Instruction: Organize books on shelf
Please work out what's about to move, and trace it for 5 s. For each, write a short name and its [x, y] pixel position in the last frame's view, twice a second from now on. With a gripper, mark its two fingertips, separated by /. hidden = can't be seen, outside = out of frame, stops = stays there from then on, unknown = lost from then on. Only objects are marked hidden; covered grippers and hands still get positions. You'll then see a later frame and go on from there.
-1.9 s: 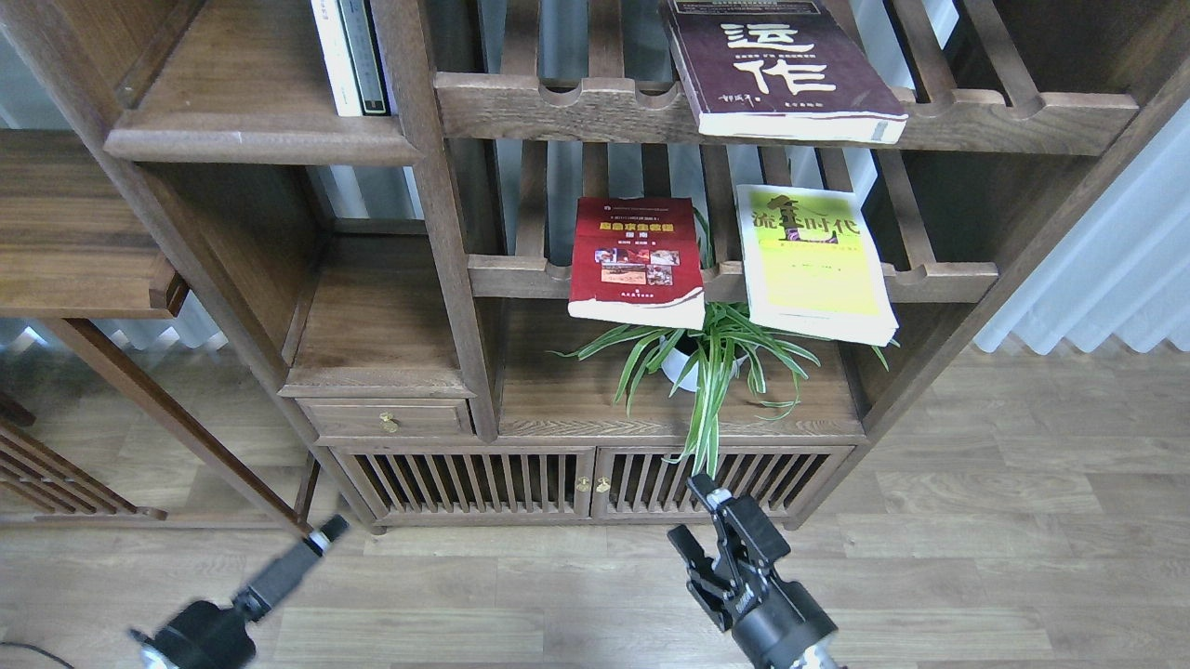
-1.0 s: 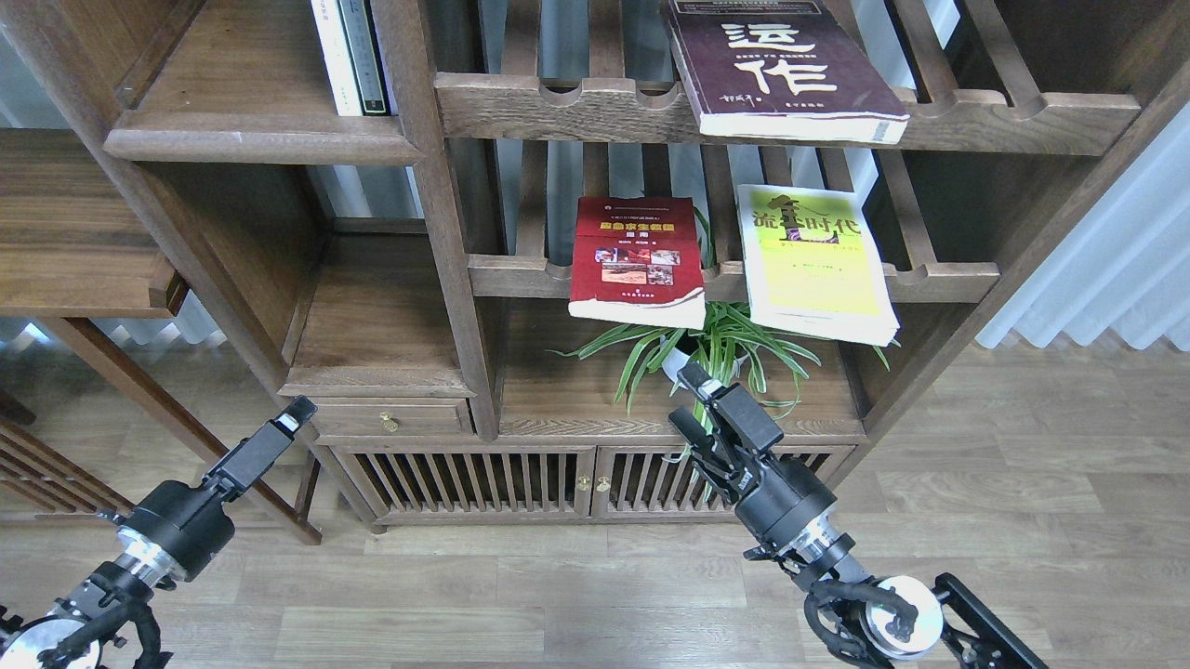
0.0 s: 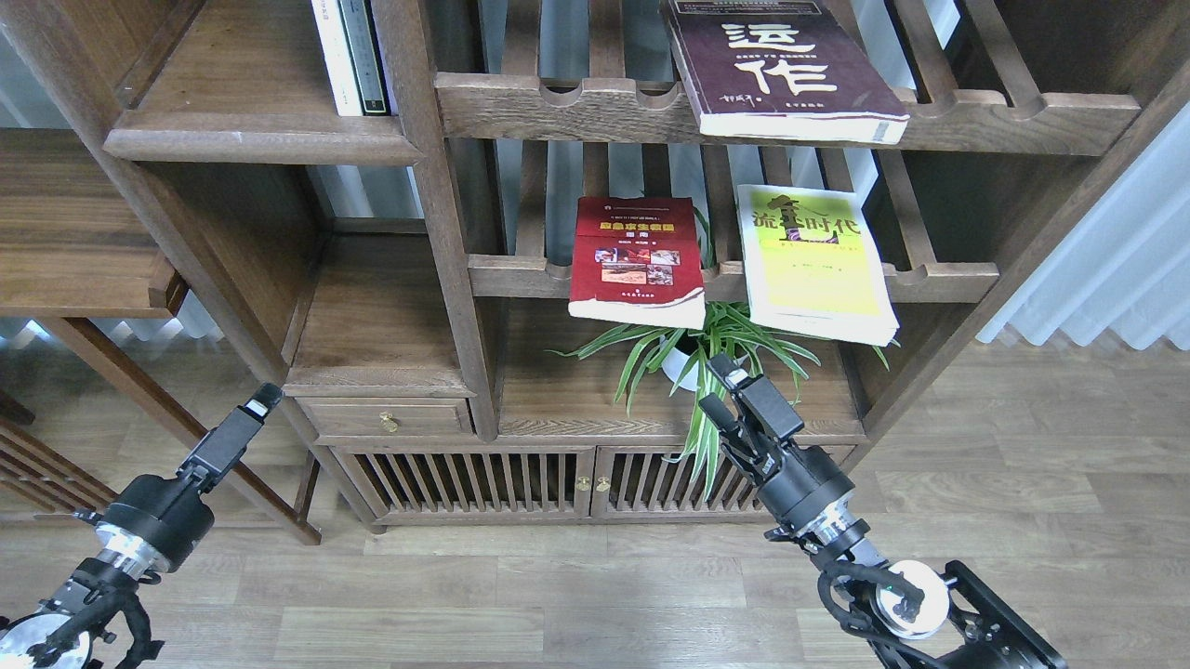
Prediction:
yellow-green and white book: [813, 262] [813, 262] [813, 262] [794, 289] [704, 417] [614, 546] [545, 629] [501, 641] [500, 632] [304, 554] [141, 357]
robot's left gripper: [237, 376]/[307, 429] [241, 374]/[311, 427] [239, 375]/[310, 427] [213, 371]/[288, 421] [226, 405]/[298, 453] [320, 576]/[368, 637] [358, 601]/[414, 655] [430, 619]/[460, 646] [468, 632]/[469, 633] [301, 549]/[302, 551] outside
robot's right gripper: [740, 357]/[674, 397] [800, 320]/[730, 340] [794, 290]/[793, 290] [849, 302]/[848, 302] [825, 497]/[824, 497] [670, 626]/[668, 627] [581, 651]/[579, 653] [527, 664]/[525, 666] [568, 659]/outside [679, 613]/[618, 652] [715, 582]/[652, 609]

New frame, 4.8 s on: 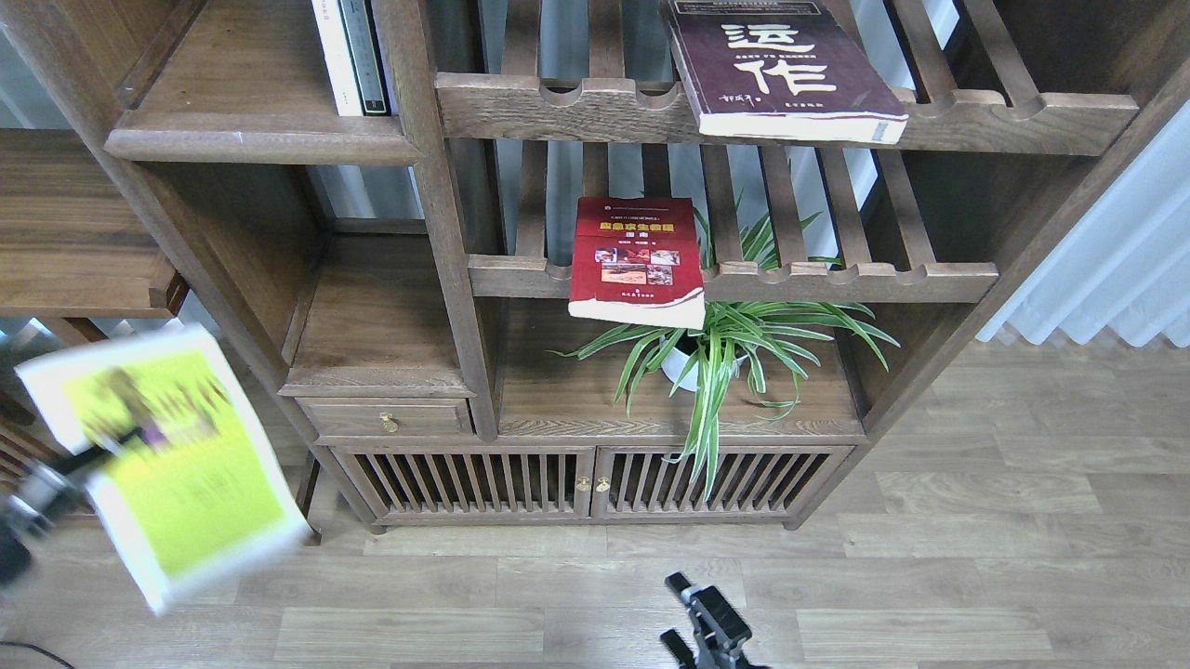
yellow-green and white book: [164, 466] [105, 186] [86, 19] [123, 13] [208, 7] [232, 17] [241, 38] [234, 42] [239, 35] stops
robot's left gripper: [126, 407]/[127, 408] outside outside outside outside outside outside outside/[187, 60] [171, 213]/[258, 279] [156, 246]/[243, 304] [131, 253]/[221, 309]
robot's right gripper: [702, 591]/[640, 622] [706, 576]/[643, 603] [715, 587]/[652, 612] [713, 588]/[650, 612] [713, 581]/[650, 603] [710, 556]/[646, 575] [711, 523]/[647, 539] [762, 394]/[694, 416] [847, 302]/[771, 333] [861, 168]/[771, 206] [787, 115]/[700, 147]

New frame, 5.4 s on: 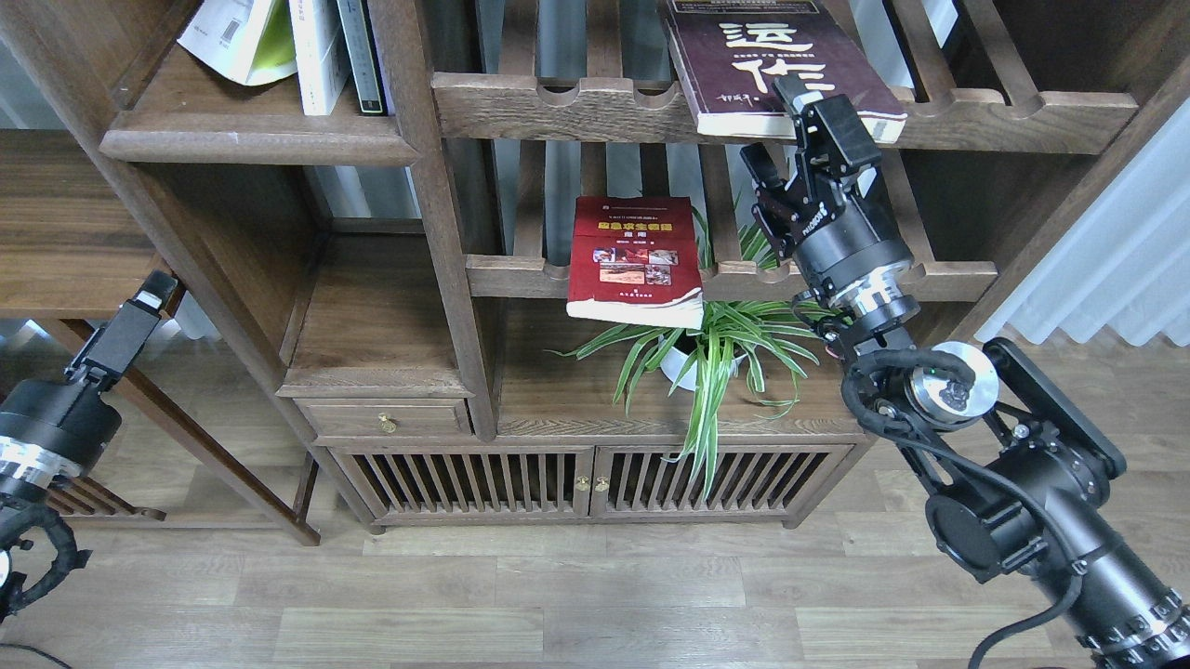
dark maroon book with large white characters: [781, 67] [790, 65] [845, 124] [890, 383] [766, 481] [623, 566] [561, 594] [533, 601] [427, 554] [232, 423] [115, 215]
robot's left gripper: [117, 261]/[209, 316] [109, 258]/[203, 312] [109, 270]/[201, 323] [172, 309]/[254, 361] [355, 487]/[422, 523] [442, 544]/[501, 589] [478, 574]/[495, 588] [507, 576]/[508, 577] [380, 531]/[381, 533] [210, 377]/[212, 379] outside
robot's right gripper: [792, 104]/[719, 127] [791, 103]/[787, 103] [858, 163]/[854, 163] [946, 461]/[942, 461] [796, 558]/[793, 559] [660, 591]/[657, 593] [586, 653]/[583, 655] outside [649, 591]/[593, 634] [660, 454]/[599, 488] [657, 420]/[594, 456]

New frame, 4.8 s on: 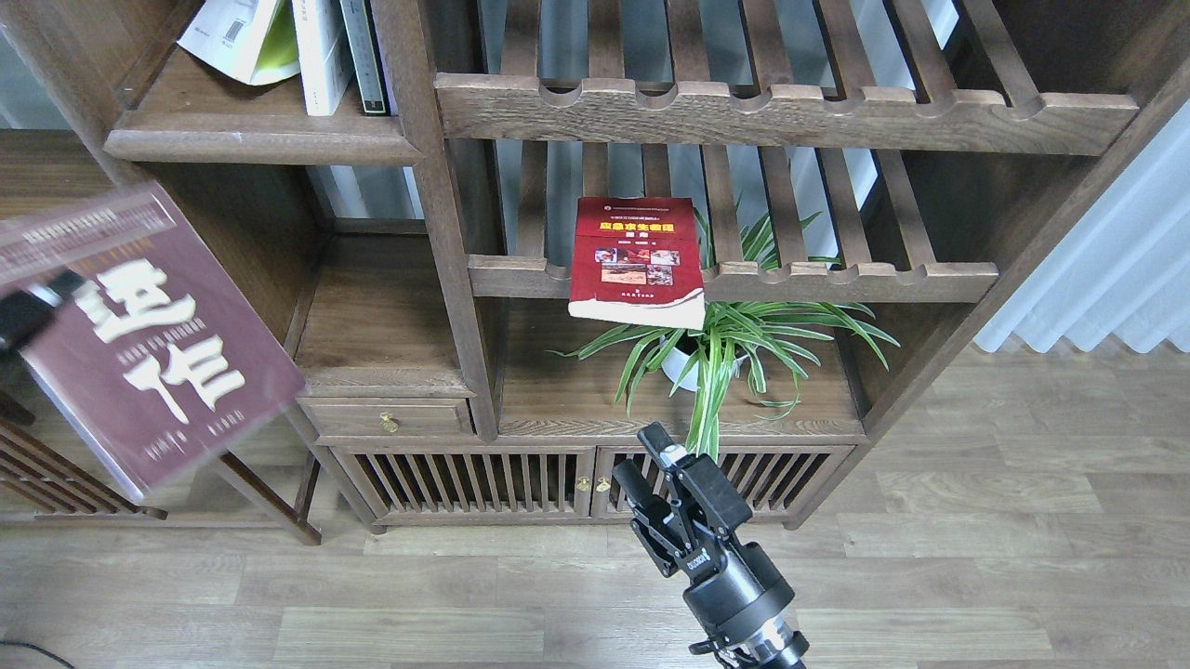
yellow-green and white book: [240, 33] [240, 33] [240, 33] [246, 23] [238, 12] [236, 9] hidden hidden hidden hidden hidden
dark maroon book with large white characters: [149, 338] [72, 55] [129, 21] hidden [288, 15] [276, 18] [249, 26] [223, 34] [214, 37] stops
robot's left gripper: [76, 263]/[80, 266] outside outside outside outside outside outside [1, 3]/[129, 100] [43, 272]/[138, 337] outside/[56, 405] outside/[51, 401]
robot's right gripper: [658, 425]/[595, 461] [656, 418]/[592, 455] [658, 416]/[594, 452] [658, 416]/[594, 452] [659, 415]/[595, 451] [673, 409]/[607, 443] [673, 407]/[607, 442] [671, 399]/[604, 434] [663, 371]/[595, 408] [636, 371]/[570, 410] [630, 306]/[567, 343]

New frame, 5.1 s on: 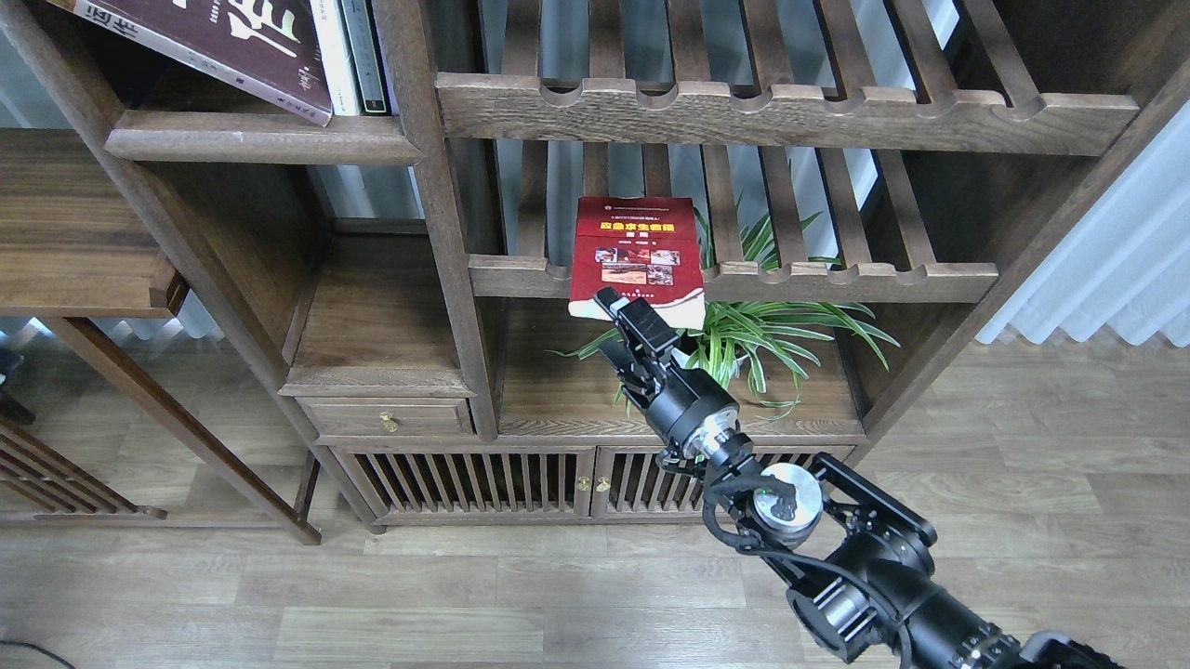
red book with photos on the cover: [636, 260] [636, 260] [626, 253] [556, 240] [591, 305] [572, 432] [572, 485] [489, 517] [480, 545] [487, 559] [487, 561]
robot's left gripper: outside/[51, 392] outside/[40, 332] outside/[42, 342] outside/[98, 391] [52, 445]/[150, 476] [190, 454]/[274, 481] [281, 433]/[358, 465] [344, 453]/[413, 492] [431, 477]/[468, 503] [435, 495]/[492, 544] [459, 511]/[471, 521]
robot's right gripper: [634, 302]/[573, 339] [627, 299]/[621, 301] [618, 292]/[615, 294] [543, 289]/[539, 292] [586, 367]/[582, 370] [587, 472]/[583, 476] [575, 530]/[572, 535] [496, 564]/[493, 569] [458, 609]/[454, 615] [449, 638]/[446, 643] [450, 642]/[447, 648]

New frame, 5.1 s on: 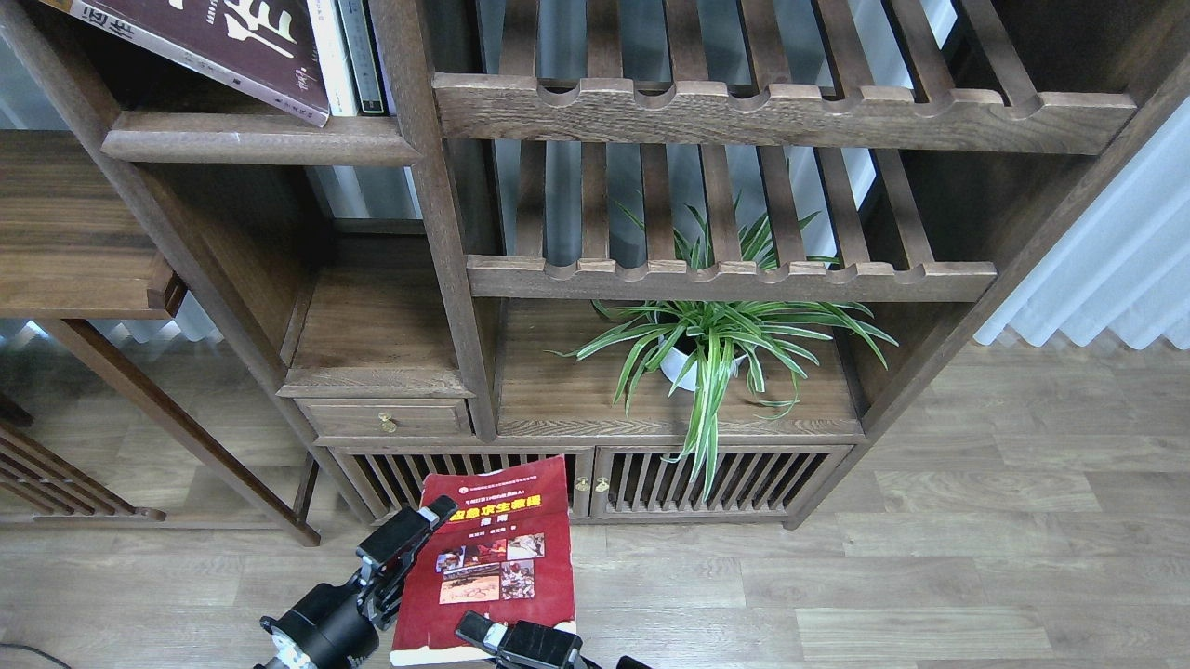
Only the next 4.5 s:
dark maroon book with large white characters: [214, 37] [214, 37] [214, 37] [221, 38] [292, 45] [309, 48] stops
red book with photos on the cover: [487, 561] [467, 553] [310, 464] [143, 168] [89, 11] hidden hidden [257, 11] [237, 57] [227, 59]
robot's left gripper: [465, 514]/[471, 519] [466, 512]/[466, 512] [295, 432]/[295, 432] [59, 50]/[59, 50] outside outside outside outside outside unknown
robot's right gripper: [450, 643]/[447, 648] [482, 612]/outside [572, 537]/[516, 611] [587, 550]/[530, 622] [590, 550]/[533, 622] [593, 547]/[536, 617] [591, 549]/[535, 619] [593, 547]/[536, 617] [635, 500]/[572, 554] unknown

